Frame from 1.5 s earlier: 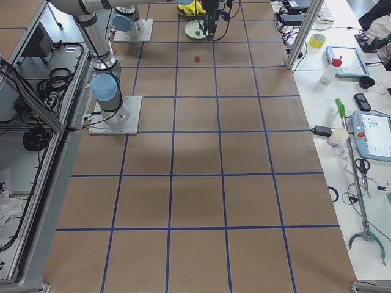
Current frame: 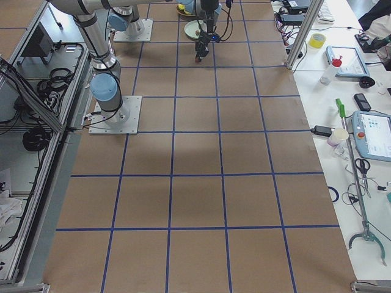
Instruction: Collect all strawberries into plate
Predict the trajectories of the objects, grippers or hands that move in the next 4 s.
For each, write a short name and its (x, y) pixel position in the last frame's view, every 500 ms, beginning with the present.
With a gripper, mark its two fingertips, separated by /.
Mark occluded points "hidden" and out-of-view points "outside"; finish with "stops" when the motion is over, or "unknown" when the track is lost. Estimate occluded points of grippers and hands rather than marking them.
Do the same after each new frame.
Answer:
red strawberry: (197, 59) (199, 47) (200, 34) (200, 28) (199, 30) stops
robot's left gripper: (196, 60)/(199, 62) (203, 51)/(205, 53) (206, 27)/(207, 30) (196, 22)/(197, 25) (198, 25)/(199, 27) (201, 16)/(205, 23) outside/(214, 1) outside outside

